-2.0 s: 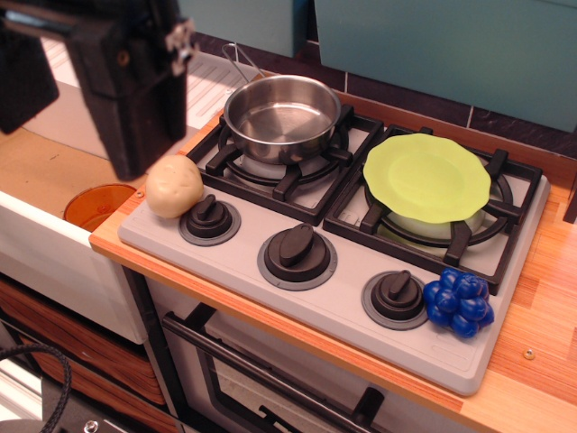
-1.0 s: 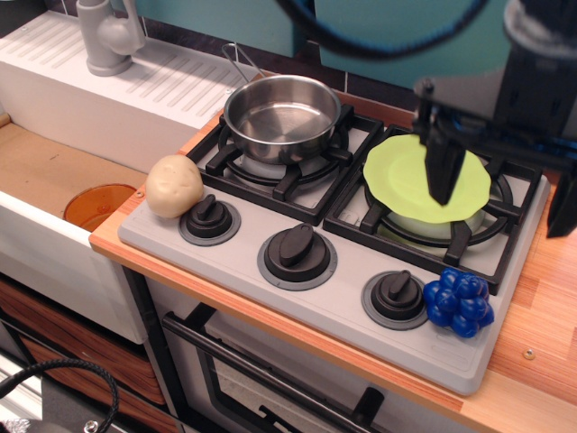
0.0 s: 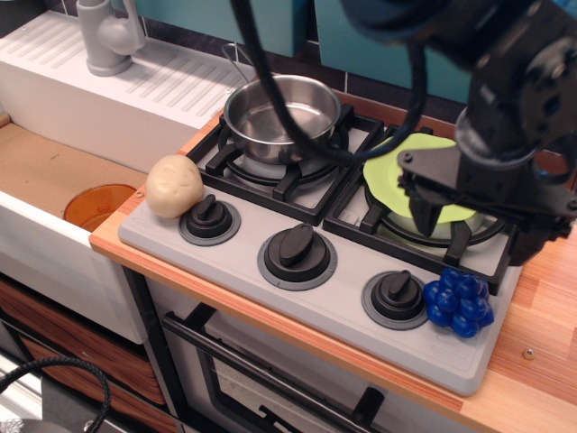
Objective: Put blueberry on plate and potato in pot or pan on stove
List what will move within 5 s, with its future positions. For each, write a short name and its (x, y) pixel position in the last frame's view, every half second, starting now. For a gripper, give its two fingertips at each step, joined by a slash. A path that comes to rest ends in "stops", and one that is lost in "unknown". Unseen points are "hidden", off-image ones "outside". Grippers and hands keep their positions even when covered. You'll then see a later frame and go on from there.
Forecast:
blue toy blueberry cluster: (458, 302) (457, 307) (456, 318) (456, 324) (456, 324) (458, 325) (459, 325) (450, 326) (459, 272) (472, 205) (448, 170)
black robot gripper: (426, 234)/(516, 264) (398, 252)/(485, 279) (397, 278)/(485, 305) (407, 301)/(502, 333) (423, 311)/(521, 343) (424, 313)/(521, 346) (412, 308)/(508, 344) (418, 314)/(489, 339) (430, 263)/(494, 283) (443, 197)/(506, 215) (422, 163)/(477, 179)

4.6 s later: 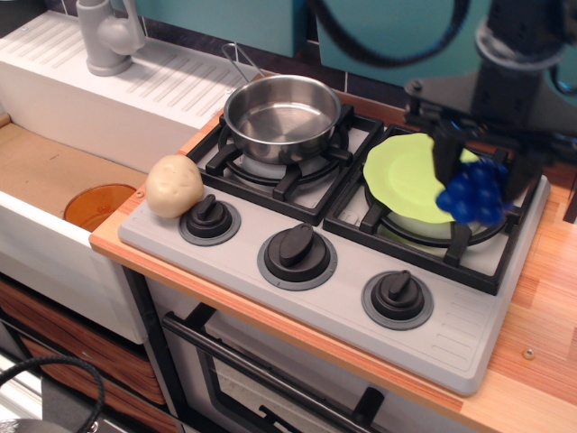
blue toy blueberry cluster: (474, 192) (441, 165) (408, 138) (417, 153) (423, 162) (437, 186) (440, 190) stops
black robot gripper: (445, 184)/(508, 201) (416, 158)/(470, 174) (386, 132)/(431, 146) (379, 141)/(441, 159) (375, 147)/(447, 166) (346, 92)/(418, 116) (314, 69)/(385, 96) (239, 109)/(298, 136) (197, 137)/(254, 169) (193, 137)/(249, 171) (184, 138)/(240, 175)

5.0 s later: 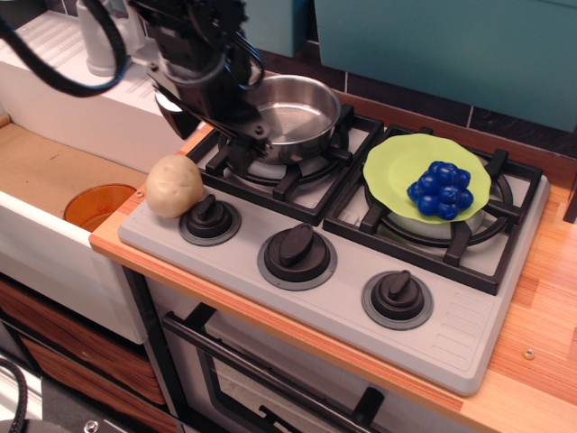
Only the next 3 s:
beige toy potato: (174, 186) (174, 186) (160, 183) (159, 173) (165, 154) (197, 99) (261, 116)
black robot gripper: (184, 138)/(240, 175) (147, 139)/(201, 175) (138, 169)/(190, 202) (137, 163)/(192, 196) (138, 149)/(198, 181) (169, 97)/(231, 129) (232, 115)/(295, 140)

